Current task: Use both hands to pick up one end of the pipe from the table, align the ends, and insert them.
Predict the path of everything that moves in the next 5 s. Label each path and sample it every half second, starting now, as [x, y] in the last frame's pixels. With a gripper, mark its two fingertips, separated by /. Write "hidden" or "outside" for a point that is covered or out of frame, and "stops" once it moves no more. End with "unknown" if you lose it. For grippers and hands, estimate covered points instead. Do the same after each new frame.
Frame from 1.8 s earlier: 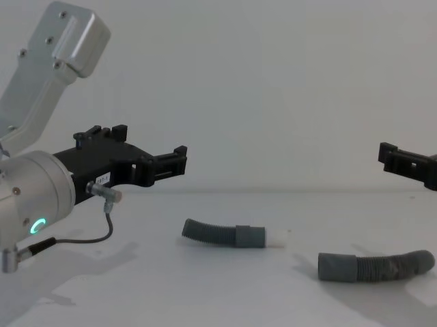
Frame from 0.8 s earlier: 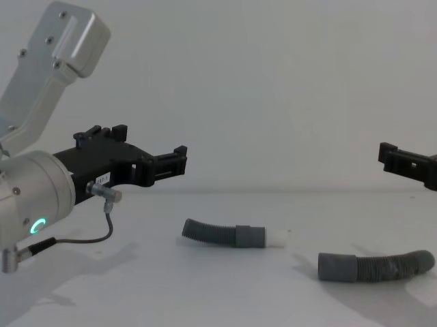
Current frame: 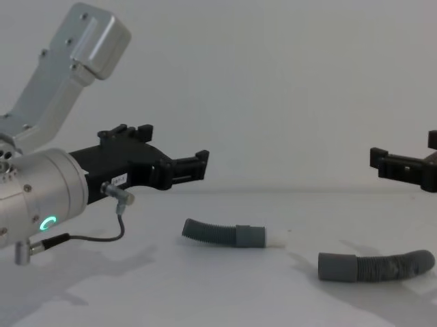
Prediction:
robot's left gripper: [151, 129]/[204, 156] [190, 141]/[235, 178] [214, 167]/[242, 215] [205, 198]/[218, 250] [195, 210]/[204, 259] [191, 215]/[204, 258] [200, 223]/[220, 258] [206, 212]/[228, 246] [207, 183]/[228, 220] [205, 196]/[224, 231] [204, 219]/[223, 247]
robot's right gripper: [373, 155]/[430, 136] [367, 182]/[408, 149] [371, 223]/[391, 178] [382, 239]/[387, 193] [377, 238]/[379, 195] [366, 237]/[367, 197] [359, 243]/[361, 204] [355, 245]/[358, 206] [351, 244]/[355, 206] stops

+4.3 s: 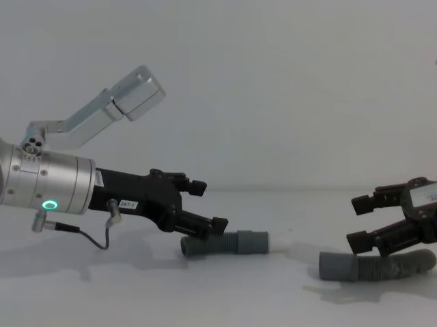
robot's left gripper: [206, 187]/[226, 225] [202, 210]/[221, 242] [211, 224]/[229, 251] [217, 225]/[235, 252] stops
robot's right gripper: [349, 244]/[353, 207] [348, 242]/[352, 207] [350, 242]/[354, 207] [351, 240]/[355, 205] [350, 239]/[355, 204] [350, 241]/[355, 206] [366, 268]/[360, 227] [375, 279]/[361, 240] [372, 277]/[358, 240] [370, 278]/[356, 243] [370, 279]/[357, 244]

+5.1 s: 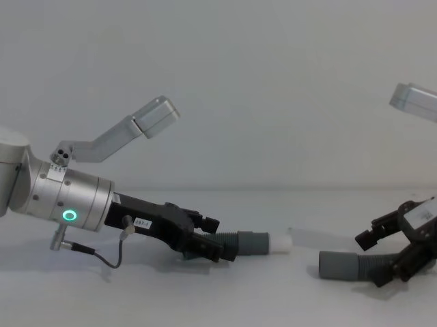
grey corrugated hose with white connector: [237, 245] [237, 245] [237, 245] [237, 245] [237, 244] [237, 243] [237, 243] [238, 238] [245, 221] [251, 204] [247, 203]
grey corrugated hose with wide socket: [378, 266] [378, 266] [378, 266] [378, 266] [378, 264] [378, 264] [378, 264] [379, 262] [389, 252] [398, 243] [403, 222]
robot's left gripper: [220, 226]/[238, 253] [220, 226]/[238, 253] [220, 226]/[238, 253] [220, 226]/[238, 253] [223, 230]/[236, 249] [225, 234]/[231, 243] [225, 234]/[231, 243] [230, 229]/[235, 238] [246, 201]/[251, 210] [242, 193]/[245, 203] [238, 192]/[240, 202]
robot's right gripper: [370, 280]/[358, 245] [371, 283]/[358, 249] [370, 283]/[359, 252] [367, 275]/[362, 260] [367, 271]/[364, 262] [367, 271]/[364, 262] [367, 271]/[364, 262] [368, 271]/[364, 261] [370, 268]/[366, 257] [387, 251]/[384, 240] [395, 229]/[391, 218]

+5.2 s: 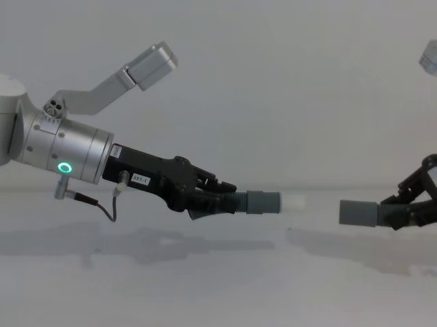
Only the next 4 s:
grey corrugated hose with wide socket: [397, 215] [382, 207] [374, 204] [368, 205] [363, 205] [360, 205] [357, 203] [352, 202] [348, 202]
robot's right gripper: [387, 222]/[384, 211] [372, 215]/[369, 204] [364, 211]/[360, 200] [357, 211]/[353, 200] [353, 214]/[349, 203] [350, 214]/[346, 203] [347, 211]/[343, 201] [342, 210]/[338, 199] [338, 209]/[335, 199]

